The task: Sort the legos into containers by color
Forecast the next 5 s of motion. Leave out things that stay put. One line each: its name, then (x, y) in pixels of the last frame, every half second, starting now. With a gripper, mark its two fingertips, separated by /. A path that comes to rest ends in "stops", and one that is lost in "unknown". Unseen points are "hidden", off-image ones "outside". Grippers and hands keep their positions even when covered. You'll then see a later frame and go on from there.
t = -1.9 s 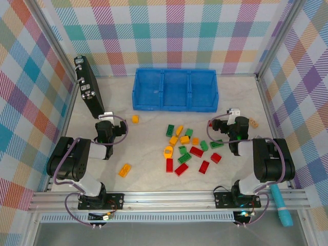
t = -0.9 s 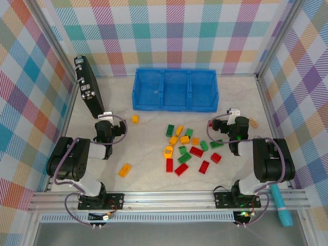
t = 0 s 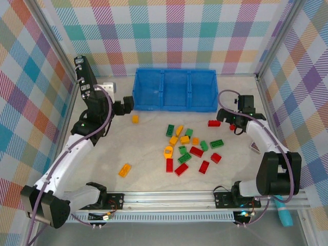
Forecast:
small red lego: (233, 127) (233, 127) (233, 127) (233, 127) (233, 126) hidden hidden hidden (203, 102) stops
robot's left gripper: (109, 98)/(129, 97) (110, 107)/(130, 109) (113, 111)/(131, 111) (112, 111)/(131, 111) (111, 110)/(130, 110) (109, 96)/(130, 100) (105, 78)/(127, 84) (114, 81)/(135, 87) (113, 83)/(133, 90) (112, 87)/(132, 94) (112, 88)/(132, 96)
robot's right gripper: (222, 116)/(239, 121) (226, 123)/(242, 128) (226, 121)/(239, 125) (229, 123)/(237, 126) (231, 125)/(236, 127) (231, 96)/(236, 97) (203, 85)/(208, 84) (196, 96)/(202, 94) (199, 95)/(207, 92) (207, 117)/(222, 117) (207, 123)/(223, 124)

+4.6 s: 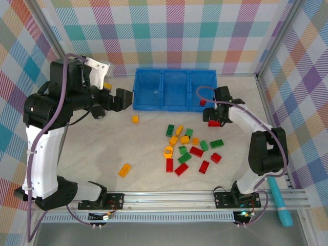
long red lego: (214, 123) (214, 123) (216, 123) (216, 110) hidden hidden (199, 90) stops
robot's right gripper: (207, 118)/(223, 118) (207, 123)/(222, 125) (211, 122)/(221, 123) (211, 109)/(222, 110) (201, 84)/(212, 83) (196, 88)/(206, 86) (202, 96)/(217, 95) (209, 145)/(225, 150) (209, 157)/(223, 165) (215, 160)/(223, 164) (214, 157)/(221, 161)

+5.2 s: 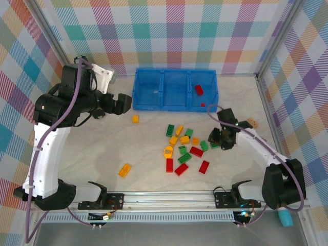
robot's left gripper: (108, 92)/(129, 100) (107, 92)/(129, 99) (100, 89)/(123, 97) (100, 89)/(123, 97) (99, 92)/(121, 101) (98, 95)/(120, 104) (97, 95)/(119, 104) (97, 95)/(120, 103) (98, 94)/(121, 103) (99, 93)/(122, 101) (99, 92)/(122, 101)
robot's right gripper: (212, 140)/(219, 143) (202, 95)/(210, 96) (194, 92)/(202, 93) (197, 92)/(208, 93) (211, 127)/(223, 132) (211, 138)/(222, 148) (213, 138)/(222, 148) (216, 144)/(221, 148) (210, 95)/(215, 97) (184, 71)/(189, 70) (163, 85)/(167, 82)

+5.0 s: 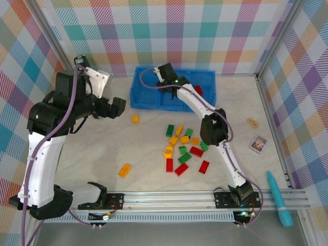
long dark green lego: (170, 130) (170, 130) (170, 130) (170, 130) (170, 130) (170, 130) (167, 132) (157, 137) (148, 141) hidden (149, 142)
robot's left gripper: (99, 92)/(122, 101) (100, 92)/(123, 102) (100, 92)/(122, 102) (97, 94)/(119, 105) (91, 98)/(115, 109) (89, 99)/(113, 109) (90, 99)/(114, 110) (90, 99)/(114, 109) stops
robot's right gripper: (163, 85)/(167, 82) (170, 90)/(174, 87) (168, 93)/(176, 88) (164, 103)/(173, 103) (167, 119)/(175, 121) (167, 124)/(175, 125) (169, 126)/(176, 127) (171, 124)/(175, 124) (153, 126)/(162, 122) (148, 142)/(156, 132) (146, 144)/(153, 134)

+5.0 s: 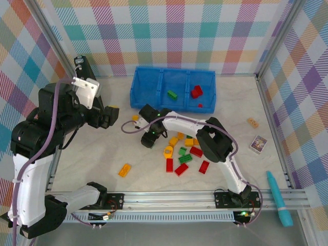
long dark green lego: (149, 142) hidden hidden hidden (169, 96) stops
small green lego: hidden hidden (204, 146) (204, 146) (204, 146) (204, 146) hidden hidden (206, 146) (208, 139) hidden
robot's right gripper: (146, 144)/(153, 134) (146, 146)/(150, 140) (153, 140)/(155, 137) (167, 86)/(171, 84) (166, 91)/(171, 87) (171, 95)/(181, 89) (201, 139)/(216, 139) (199, 149)/(214, 149) (202, 146)/(211, 146) (206, 143)/(210, 143) (199, 95)/(203, 95)

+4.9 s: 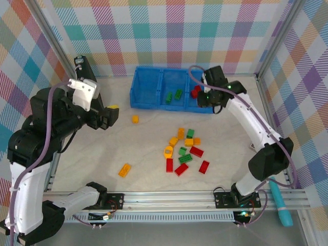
small green lego: (190, 133) (190, 133) (190, 133) (190, 133) (190, 133) (190, 133) (191, 134) (191, 134) hidden hidden (173, 97)
robot's left gripper: (93, 94)/(117, 106) (98, 91)/(121, 103) (105, 89)/(126, 101) (107, 89)/(128, 100) (108, 90)/(129, 101) (104, 92)/(126, 103) (104, 92)/(126, 103) (102, 92)/(124, 103) (97, 93)/(120, 104) (97, 93)/(120, 105) (95, 95)/(118, 107)
robot's right gripper: (201, 102)/(205, 101) (184, 91)/(188, 90) (171, 91)/(175, 89) (169, 94)/(176, 91) (183, 107)/(193, 106) (186, 127)/(196, 129) (187, 131)/(194, 132) (186, 115)/(191, 115) (174, 84)/(178, 84) (172, 90)/(177, 88) (171, 89)/(179, 86)

